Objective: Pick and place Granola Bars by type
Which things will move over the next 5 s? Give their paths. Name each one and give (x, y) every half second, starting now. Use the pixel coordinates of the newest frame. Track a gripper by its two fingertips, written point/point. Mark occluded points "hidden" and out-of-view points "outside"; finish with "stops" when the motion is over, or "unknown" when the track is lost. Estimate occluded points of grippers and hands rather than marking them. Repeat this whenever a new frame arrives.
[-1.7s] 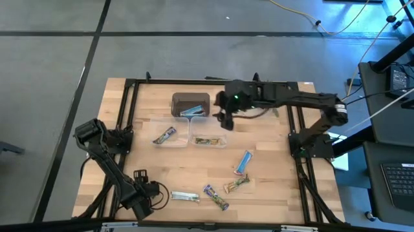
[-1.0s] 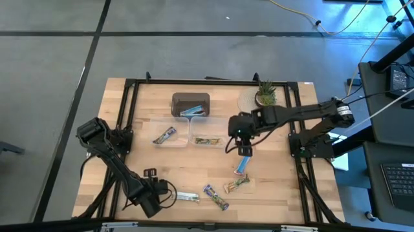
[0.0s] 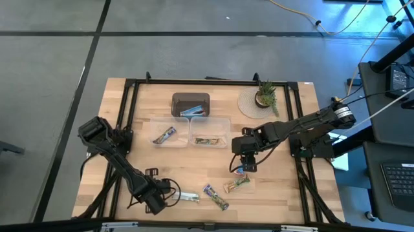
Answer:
robot's left gripper: (157, 190)/(158, 193) (170, 184)/(170, 186) (187, 145)/(187, 147) (203, 109)/(204, 110) (201, 106)/(202, 107) (200, 105)/(200, 107) (199, 105)/(201, 108) (202, 103)/(204, 110) (203, 115)/(204, 122) (194, 140)/(194, 147) (191, 146)/(191, 153)
robot's right gripper: (241, 160)/(241, 150) (241, 160)/(241, 150) (241, 160)/(243, 151) (243, 159)/(245, 149) (243, 159)/(245, 149) (246, 163)/(247, 153) (248, 166)/(248, 156) (250, 159)/(248, 148) (249, 165)/(245, 155) (247, 167)/(242, 159) (246, 167)/(242, 158)

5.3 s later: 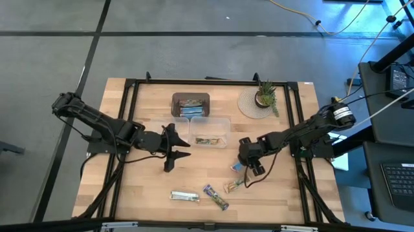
blue granola bar: (243, 161) (227, 144) (212, 126) (202, 114) (200, 110) (197, 105) (194, 106) stops
robot's left gripper: (191, 147)/(191, 154) (190, 146)/(191, 154) (190, 147)/(191, 154) (189, 150)/(188, 157) (189, 148)/(188, 156) (189, 148)/(188, 156) (189, 148)/(188, 156) (189, 148)/(188, 156) (189, 147)/(189, 155) (189, 150)/(188, 157) (195, 165)/(192, 175)
robot's right gripper: (245, 166)/(242, 159) (239, 166)/(237, 163) (211, 149)/(210, 145) (196, 110)/(196, 106) (196, 108)/(197, 104) (196, 107)/(197, 104) (197, 107)/(198, 102) (210, 116)/(211, 110) (234, 156)/(233, 149) (240, 182)/(238, 175) (238, 186)/(236, 179)

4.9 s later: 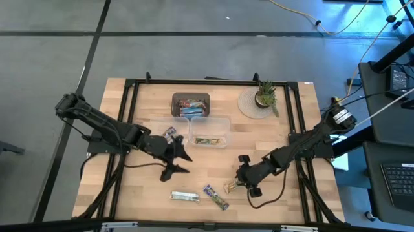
robot's left gripper: (192, 162)/(190, 171) (198, 168)/(196, 178) (199, 169)/(196, 179) (198, 169)/(197, 179) (198, 169)/(197, 179) (198, 169)/(196, 179) (194, 175)/(191, 184) (192, 172)/(188, 182) (194, 168)/(190, 178) stops
robot's right gripper: (238, 185)/(236, 178) (239, 188)/(236, 176) (239, 188)/(236, 176) (239, 187)/(235, 176) (237, 184)/(235, 177) (237, 183)/(236, 178) (229, 180)/(228, 175) (229, 180)/(228, 175) (232, 188)/(229, 178) (228, 194)/(226, 183) (228, 192)/(227, 185)

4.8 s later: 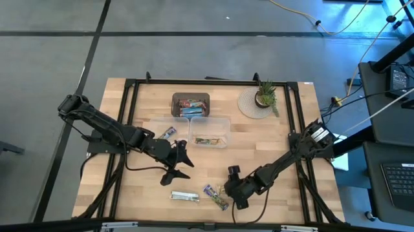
green and gold granola bar: (230, 188) (231, 188) (224, 162) (211, 139) (208, 135) stops
robot's left gripper: (194, 167)/(190, 178) (194, 167)/(190, 178) (193, 170)/(189, 180) (194, 170)/(190, 180) (196, 170)/(192, 180) (196, 169)/(192, 179) (195, 172)/(191, 183) (192, 182)/(189, 193) (192, 191)/(191, 201) (188, 192)/(186, 202) (187, 192)/(186, 198)
robot's right gripper: (229, 193)/(227, 184) (228, 190)/(227, 186) (220, 170)/(220, 166) (208, 138)/(208, 135) (208, 137)/(209, 134) (208, 136)/(209, 128) (216, 155)/(217, 146) (222, 171)/(223, 161) (222, 175)/(224, 165) stops

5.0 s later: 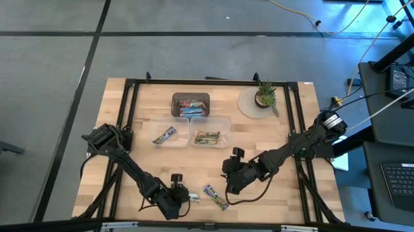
white and green granola bar: (186, 197) (193, 175) (200, 154) (207, 132) (207, 134) stops
robot's left gripper: (187, 192)/(186, 198) (189, 191)/(189, 194) (205, 158)/(206, 162) (209, 131)/(210, 134) (208, 135)/(209, 138) (208, 135)/(209, 138) (208, 134)/(209, 141) (210, 134)/(213, 143) (215, 178)/(209, 188) (218, 188)/(213, 199) (219, 192)/(214, 203)
robot's right gripper: (221, 175)/(223, 166) (221, 175)/(223, 165) (224, 173)/(226, 164) (226, 175)/(228, 165) (227, 174)/(229, 165) (227, 174)/(229, 165) (228, 173)/(230, 164) (236, 178)/(237, 168) (241, 178)/(242, 168) stops

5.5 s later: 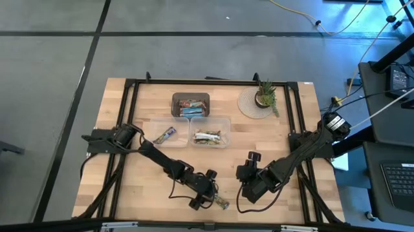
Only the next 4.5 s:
purple granola bar: (217, 198) (213, 192) (203, 173) (184, 142) (172, 129) (172, 132) (173, 137) stops
robot's left gripper: (217, 193)/(212, 201) (215, 195)/(213, 199) (202, 177)/(201, 181) (180, 138)/(180, 142) (170, 131)/(172, 134) (169, 127)/(171, 129) (169, 132)/(171, 137) (173, 131)/(175, 137) (175, 131)/(176, 143) (167, 117)/(170, 130)
robot's right gripper: (239, 177)/(241, 168) (239, 177)/(241, 168) (238, 174)/(240, 165) (235, 169)/(238, 160) (229, 157)/(233, 149) (228, 152)/(232, 144) (226, 152)/(230, 144) (224, 150)/(228, 141) (226, 151)/(229, 143) (238, 149)/(240, 141)

